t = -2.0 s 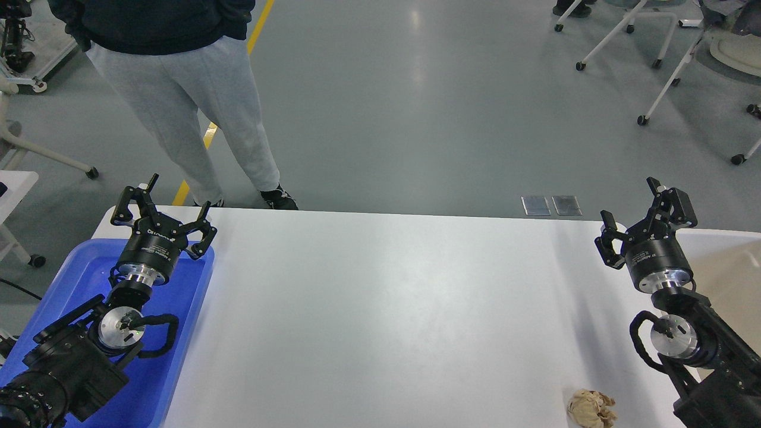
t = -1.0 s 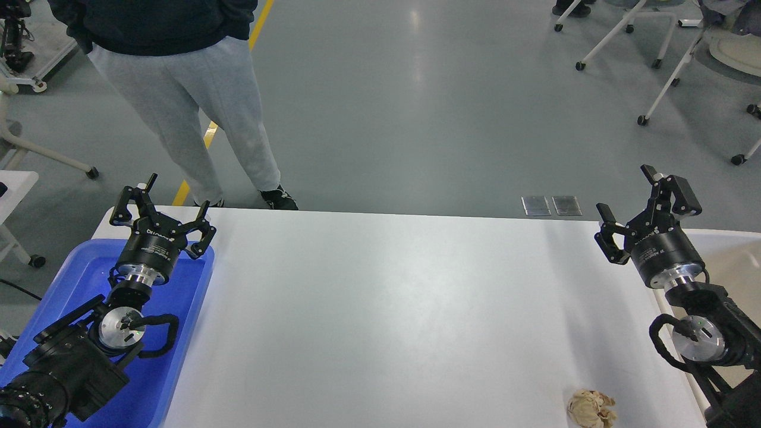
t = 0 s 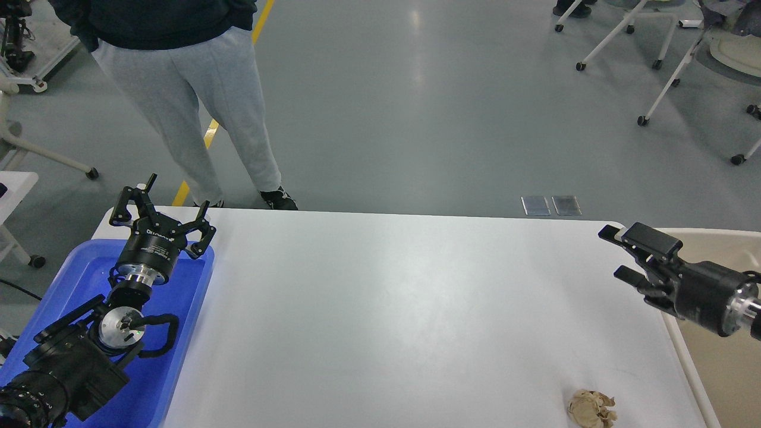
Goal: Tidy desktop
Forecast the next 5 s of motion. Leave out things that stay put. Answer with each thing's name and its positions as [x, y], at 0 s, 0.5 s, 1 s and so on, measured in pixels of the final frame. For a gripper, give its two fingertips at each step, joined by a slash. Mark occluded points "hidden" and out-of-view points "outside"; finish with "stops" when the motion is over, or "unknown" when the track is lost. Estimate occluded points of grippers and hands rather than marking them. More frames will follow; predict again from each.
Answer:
crumpled brown paper ball: [592, 409] [592, 409] [592, 409] [592, 409] [592, 409] [592, 409] [592, 409] [592, 411] [593, 407] [593, 389] [621, 363]
robot's right gripper: [605, 217]/[616, 254] [599, 288]/[639, 298] [594, 382]/[637, 368] [560, 403]/[599, 384] [560, 407]/[597, 385] [556, 405]/[593, 384] [555, 409]/[592, 388] [553, 410]/[588, 388] [569, 401]/[569, 401] [570, 393]/[570, 393] [596, 369]/[596, 369]

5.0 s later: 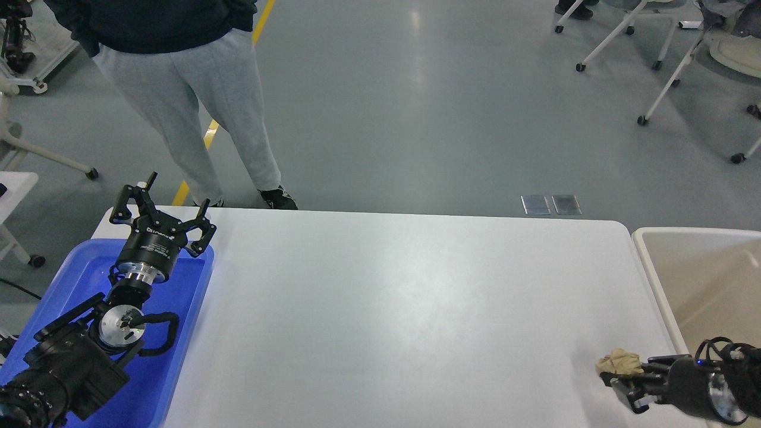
crumpled brown paper ball: [620, 365] [669, 292] hidden hidden hidden hidden hidden hidden hidden [712, 329] hidden
robot's right gripper: [595, 370]/[595, 370] [640, 300]/[640, 300] [668, 226]/[668, 226] [716, 179]/[716, 179] outside outside outside outside outside outside outside

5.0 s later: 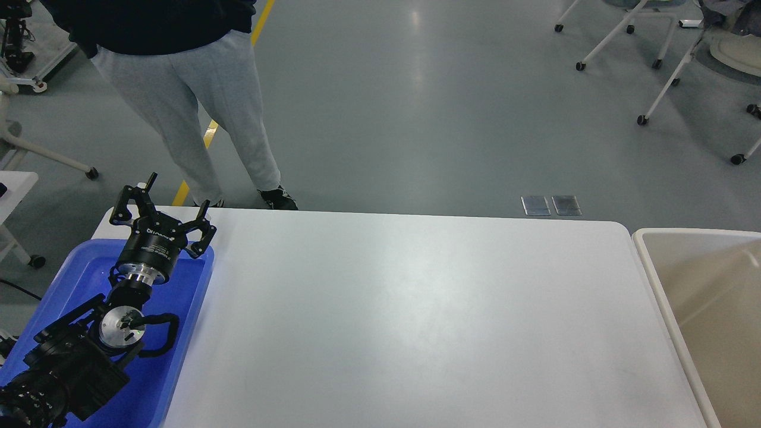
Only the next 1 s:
robot's right gripper: outside outside [704, 200]/[662, 230]

